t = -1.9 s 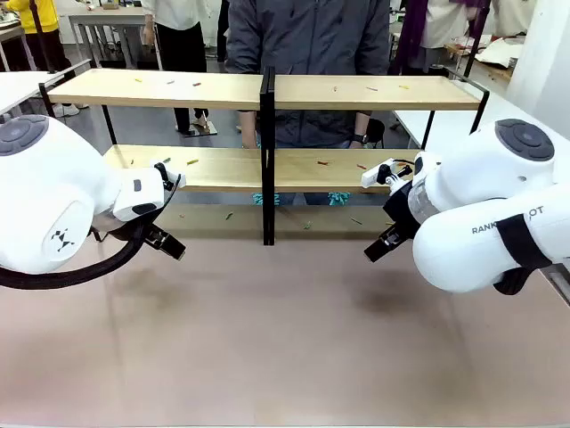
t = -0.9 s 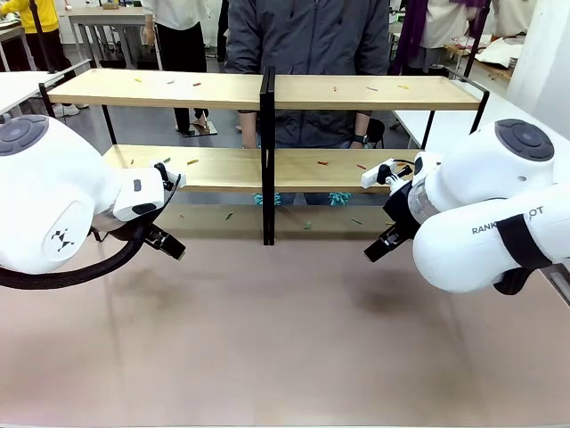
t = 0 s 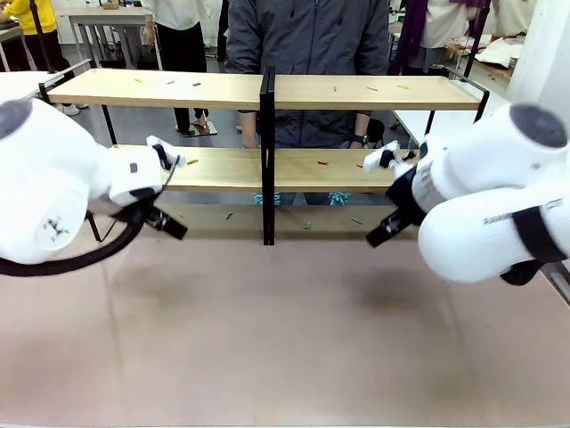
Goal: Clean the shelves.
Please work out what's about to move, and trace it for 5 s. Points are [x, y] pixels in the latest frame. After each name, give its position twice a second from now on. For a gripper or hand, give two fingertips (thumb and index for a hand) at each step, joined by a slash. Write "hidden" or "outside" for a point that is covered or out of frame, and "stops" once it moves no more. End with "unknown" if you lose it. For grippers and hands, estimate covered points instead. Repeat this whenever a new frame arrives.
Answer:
turquoise microfiber duster: [342, 181] [331, 153] [311, 106] [292, 59] [331, 23] [355, 9] [379, 9] [395, 21] [404, 34] stops
hand on the right: [345, 161]/[348, 172] [340, 138]/[342, 150] [333, 100]/[331, 114] [326, 61]/[320, 78] [336, 11]/[327, 18] [348, 1]/[341, 3] [361, 14]/[364, 16] [363, 26]/[373, 26] [364, 32]/[377, 33] stops
robot's left gripper: [181, 243]/[150, 223] [153, 125]/[107, 92] [118, 81]/[63, 53] [116, 76]/[61, 55] [121, 82]/[66, 63] stops
robot's right gripper: [398, 225]/[368, 246] [482, 117]/[440, 142] [538, 102]/[493, 124] [521, 112]/[478, 134] [515, 106]/[472, 129] [509, 106]/[466, 129] [499, 116]/[455, 131] [489, 116]/[439, 119] [508, 92]/[452, 94] stops

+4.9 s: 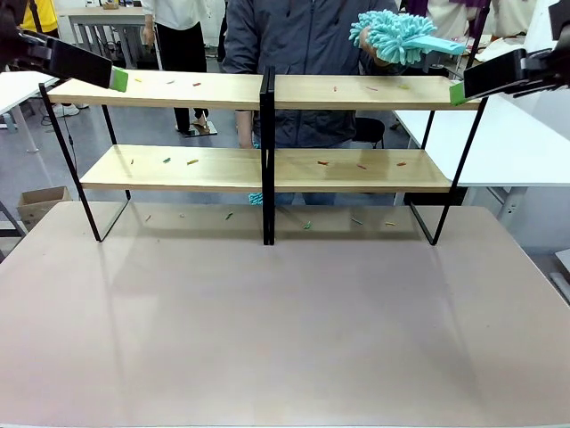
turquoise microfiber duster: [261, 174] [261, 174] [261, 174] [261, 174] [262, 174] [263, 174] [265, 174] [266, 177] [262, 190] [258, 201] [255, 204]
hand on the left: [254, 162]/[248, 173] [254, 162]/[248, 173] [254, 162]/[248, 173] [254, 162]/[248, 173] [254, 162]/[248, 173] [256, 163]/[250, 173] [258, 163]/[253, 174] [260, 166]/[254, 177] [257, 180]/[252, 191] [254, 193]/[248, 203] [251, 196]/[243, 204]
hand on the right: [365, 30]/[379, 37] [364, 31]/[378, 37] [365, 31]/[378, 37] [367, 31]/[380, 37] [368, 31]/[381, 38] [366, 31]/[380, 38] [364, 31]/[379, 38] [362, 46]/[377, 54] [361, 121]/[370, 130] [355, 184]/[361, 194] [339, 197]/[345, 204]
robot's right gripper: [511, 92]/[454, 94] [503, 112]/[457, 102] [508, 104]/[480, 74] [449, 74]/[449, 17] [424, 72]/[420, 19] [424, 47]/[423, 40] [425, 54]/[423, 36] [428, 48]/[427, 41] outside outside outside

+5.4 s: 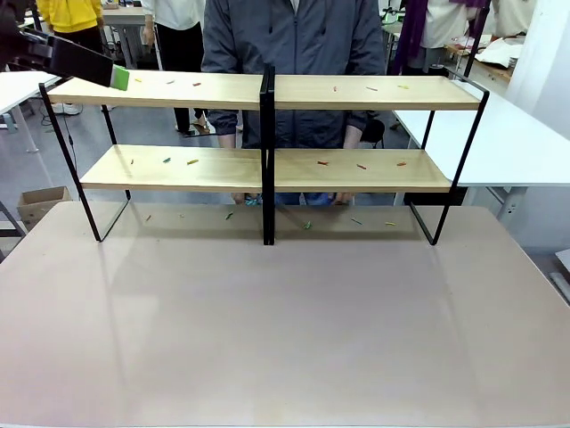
turquoise microfiber duster: hidden hidden hidden [517, 239] [494, 267] [490, 290] [548, 298] [551, 300] [550, 301] [533, 270] [469, 214]
turquoise microfiber duster: [255, 203] [293, 170] [308, 153] [290, 161] [289, 178] [295, 193] [334, 193] [368, 193] [397, 191] [404, 189] [390, 187]
hand on the left: [250, 195]/[240, 203] [279, 154]/[272, 164] [288, 143]/[279, 152] [284, 125]/[278, 134] [293, 136]/[284, 145] [305, 146]/[295, 154] [334, 147]/[325, 156] [360, 146]/[352, 157] [379, 146]/[371, 157] [379, 147]/[370, 157] [369, 146]/[360, 156]
hand on the right: [334, 196]/[338, 204] [303, 150]/[304, 164] [333, 149]/[337, 162] [353, 167]/[357, 179] [358, 165]/[362, 177] [362, 164]/[367, 176] [365, 165]/[369, 177] outside outside outside outside
robot's right gripper: outside outside outside outside outside outside outside outside outside outside [514, 241]/[511, 238]

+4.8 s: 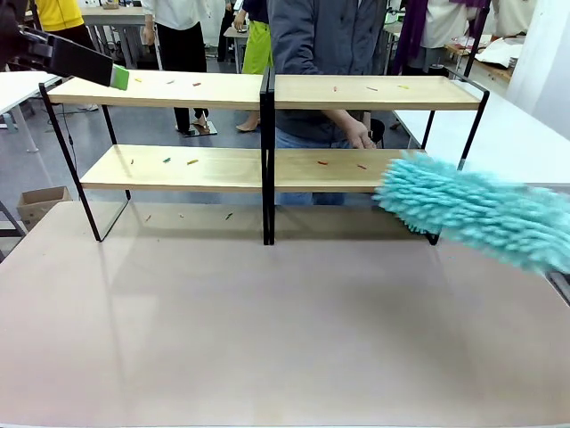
turquoise microfiber duster: [512, 225] [429, 203] [444, 203] [372, 187] [351, 180] [362, 176] [423, 175] [432, 169] [420, 183] [502, 219] hidden
turquoise microfiber duster: [397, 189] [383, 185] hidden [252, 178] hidden hidden [250, 185] [260, 100] [294, 31] [359, 45] [362, 59]
yellow paper scrap: [403, 86] [403, 86] [403, 86] [403, 86] [403, 86] [403, 86] [403, 86] [403, 86] [403, 86] [403, 86] [377, 111]
red paper scrap: [322, 163] hidden [322, 163] hidden hidden hidden hidden [433, 220] stops
red paper scrap: [362, 167] hidden hidden hidden hidden hidden hidden [437, 212] hidden hidden hidden
orange paper scrap: hidden hidden hidden [401, 164] hidden hidden hidden [435, 215] hidden hidden hidden
hand on the left: [372, 147]/[363, 157] [358, 146]/[349, 156] [319, 150]/[308, 159] [256, 166]/[249, 177] [250, 184]/[244, 197] [247, 194]/[242, 203] [237, 164]/[232, 174] [217, 64]/[208, 74] [255, 31]/[250, 44] [309, 38]/[299, 48] [309, 40]/[297, 49]
hand on the right: outside [359, 163]/[363, 175] [360, 165]/[363, 177] [359, 171]/[363, 183] [354, 184]/[359, 194] [352, 194]/[356, 202] [345, 193]/[347, 201] [341, 185]/[336, 197] [356, 183]/[350, 195] stops
robot's right gripper: outside [490, 241]/[487, 239] [505, 241]/[501, 239] [412, 225]/[407, 222] [369, 209]/[364, 206] [387, 206]/[382, 203] [448, 215]/[442, 212] [442, 201]/[437, 198] [430, 215]/[425, 211] outside outside

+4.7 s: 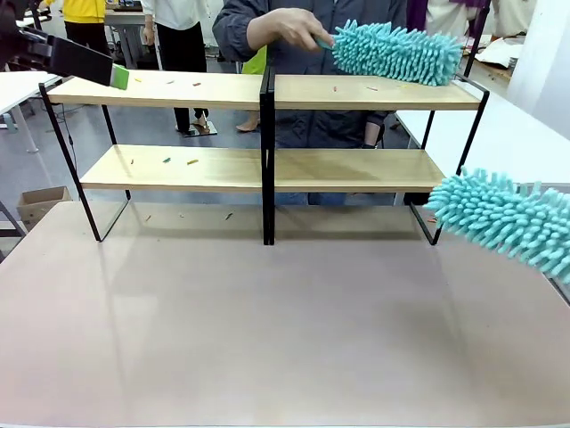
turquoise microfiber duster: [534, 234] hidden hidden hidden hidden hidden [525, 160] [516, 178] [504, 201] [481, 222] [410, 243]
turquoise microfiber duster: [385, 51] [346, 65] [308, 78] [303, 99] [307, 122] hidden hidden hidden hidden [238, 134] [246, 171]
pink paper scrap: [335, 88] hidden hidden hidden [289, 299] stops
purple paper scrap: [371, 88] hidden hidden hidden [276, 310] stops
yellow paper scrap: [403, 86] [359, 127] [315, 168] [291, 231] [271, 299] [267, 312] stops
hand on the left: [330, 41]/[318, 49] [294, 39]/[282, 49] [258, 36]/[247, 50] [251, 68]/[242, 80] [252, 109]/[245, 118] [251, 180]/[245, 189] [249, 196]/[243, 205] [243, 159]/[236, 168] [237, 113]/[228, 122] [235, 87]/[225, 95] [246, 129]/[237, 137]
hand on the right: [358, 182]/[353, 193] [356, 182]/[352, 194] [355, 183]/[351, 195] [352, 185]/[349, 196] [349, 187]/[348, 198] [348, 194]/[350, 203] [350, 196]/[354, 205] [352, 193]/[354, 202] [356, 188]/[353, 199] [358, 184]/[353, 195] [359, 181]/[354, 193]
robot's right gripper: outside outside outside outside outside outside outside outside outside outside [488, 306]/[487, 306]

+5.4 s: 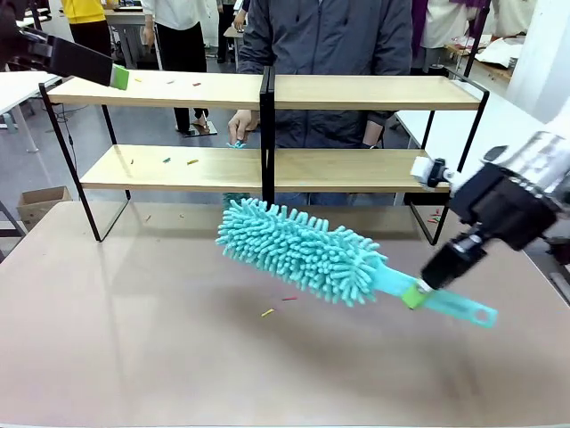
turquoise microfiber duster: [338, 262] [455, 269] [541, 275] [482, 253] [374, 228] [355, 226] [274, 209] [213, 190] [210, 178] [195, 173] [178, 170]
turquoise microfiber duster: [237, 178] [201, 183] [165, 186] [142, 189] [128, 191] [125, 187] [155, 185] [191, 187] hidden hidden hidden
orange paper scrap: [148, 218] [148, 218] hidden hidden hidden [114, 224] stops
hand on the left: [242, 136]/[232, 144] [222, 139]/[211, 146] [201, 142]/[188, 150] [190, 145]/[177, 151] [185, 147]/[172, 151] [185, 147]/[172, 151] [204, 150]/[190, 153] [224, 151]/[211, 154] [250, 163]/[243, 172] [253, 174]/[247, 184] [250, 184]/[244, 193]
robot's right gripper: [409, 301]/[406, 301] [541, 299]/[539, 297] outside outside [451, 262]/[449, 260] [433, 268]/[430, 267] [318, 246]/[312, 246] [250, 223]/[244, 221] [242, 212]/[236, 210] [230, 208]/[225, 205] [212, 207]/[207, 205]

